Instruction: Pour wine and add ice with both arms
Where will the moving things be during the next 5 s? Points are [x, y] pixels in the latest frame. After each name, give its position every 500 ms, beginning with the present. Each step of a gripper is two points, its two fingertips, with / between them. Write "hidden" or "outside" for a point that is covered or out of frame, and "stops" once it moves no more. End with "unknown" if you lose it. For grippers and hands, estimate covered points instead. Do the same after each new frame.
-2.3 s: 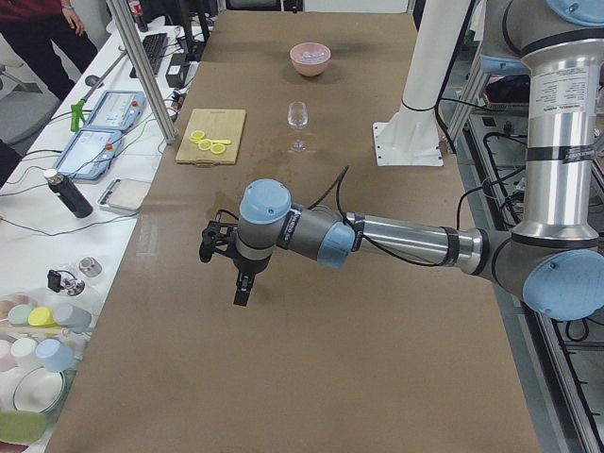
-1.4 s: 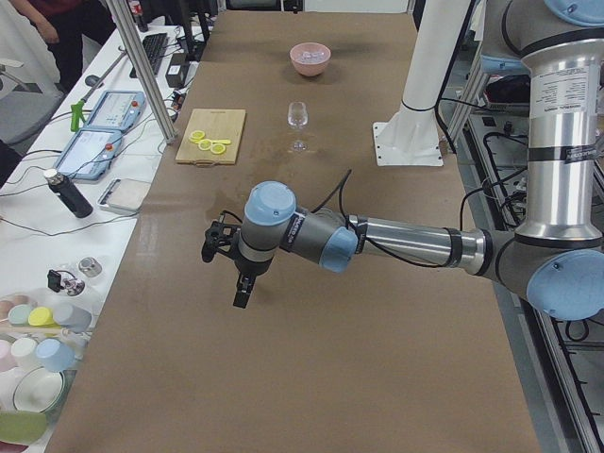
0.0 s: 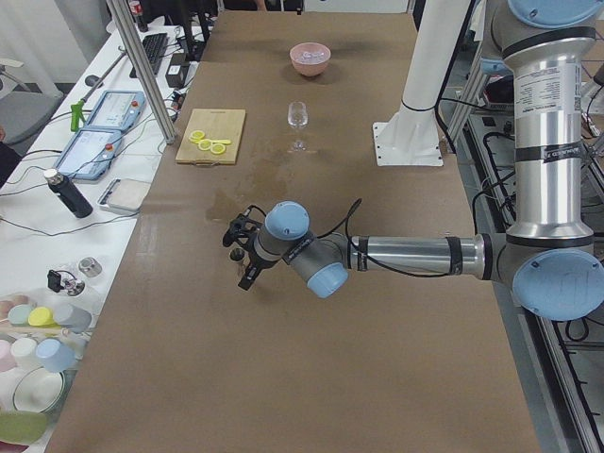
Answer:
robot's left gripper: [244, 284]/[260, 258] [239, 286]/[254, 261] [239, 281]/[254, 256] [241, 284]/[256, 259] [238, 277]/[252, 253] stops

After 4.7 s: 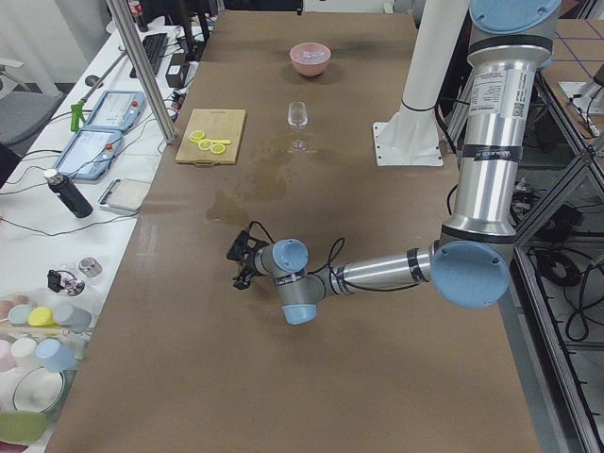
robot's left gripper: [236, 279]/[249, 256] [238, 276]/[251, 253] [235, 275]/[248, 252] [231, 276]/[245, 253] [230, 275]/[243, 254] [231, 272]/[242, 254] [233, 272]/[241, 257] [234, 270]/[240, 259] [235, 267]/[239, 260] [235, 264]/[238, 258] [234, 259]/[237, 253]

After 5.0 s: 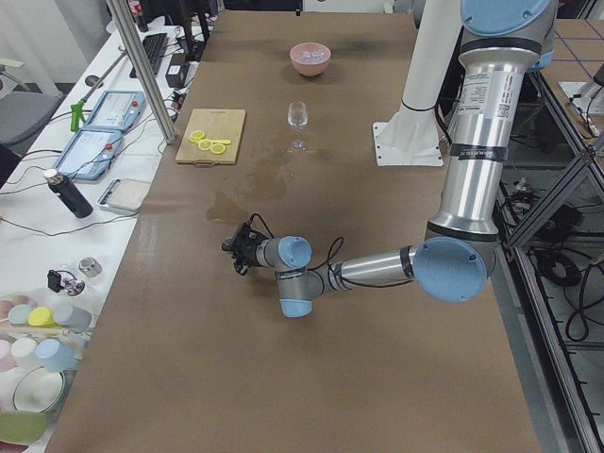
steel jigger: [231, 256] [230, 246] [228, 236] [224, 222] [219, 209] [215, 195] [218, 179] [225, 164] [231, 148] [237, 135] [244, 127]
robot's left gripper: [234, 258]/[237, 253] [233, 250]/[236, 245] [231, 240]/[234, 234] [225, 232]/[228, 227] [221, 216]/[225, 211] [215, 199]/[219, 194] [215, 183]/[220, 179] [221, 167]/[226, 164] [229, 152]/[234, 149] [232, 139]/[237, 137] [239, 130]/[244, 129]
robot's right gripper: [297, 17]/[299, 10] [297, 17]/[299, 10] [297, 17]/[298, 9] [296, 16]/[298, 9] [297, 14]/[300, 7] [299, 8]/[303, 1] [300, 7]/[303, 0] [301, 6]/outside [303, 5]/outside stops

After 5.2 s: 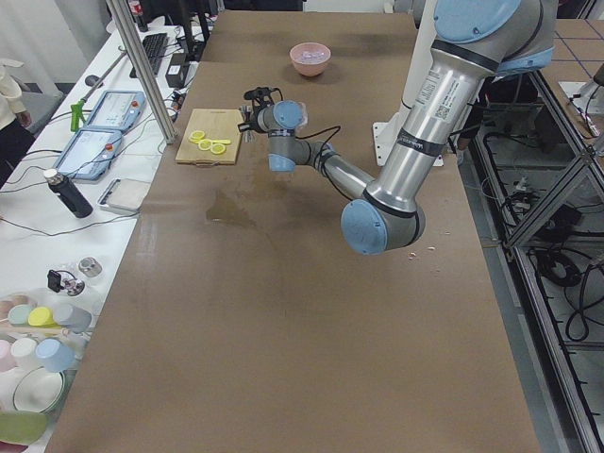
steel jigger: [246, 124] [254, 116] [261, 111] [265, 111] [267, 111] [269, 111] [271, 111] [274, 110] stops
robot's left gripper: [243, 128]/[248, 127] [251, 121]/[256, 120] [258, 114]/[263, 114] [261, 113]/[267, 113] [262, 113]/[267, 114] [265, 115]/[270, 115] [267, 111]/[272, 112] [269, 109]/[273, 111] [272, 110]/[277, 112] [272, 105]/[276, 108] [270, 105]/[274, 108]

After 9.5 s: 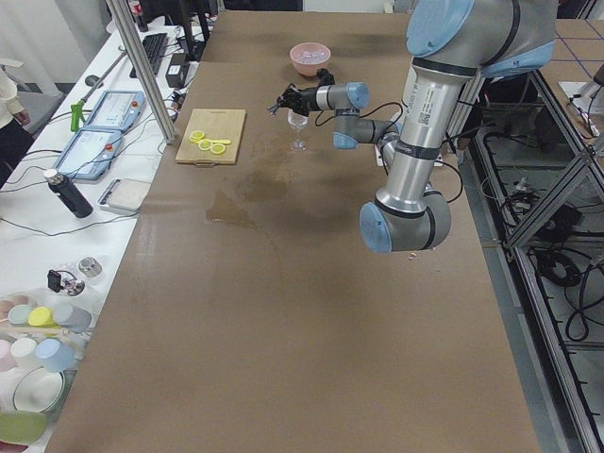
steel jigger: [281, 102] [283, 108] [284, 114] [265, 130] [247, 147] [234, 171] [224, 200] [220, 227] [216, 254] [212, 275] [207, 286]
robot's left gripper: [277, 101]/[280, 105] [279, 105]/[282, 109] [280, 116]/[284, 118] [265, 127]/[270, 127] [243, 146]/[248, 145] [230, 177]/[235, 174] [222, 208]/[226, 204] [208, 246]/[211, 240] [211, 266]/[213, 260] [212, 285]/[215, 279] [205, 298]/[207, 291]
robot's right gripper: [302, 0]/outside outside outside [304, 13]/[309, 6] [303, 29]/[307, 21] [301, 47]/[304, 39] [302, 54]/[306, 45] [307, 58]/[311, 49] [309, 60]/[313, 51] stops

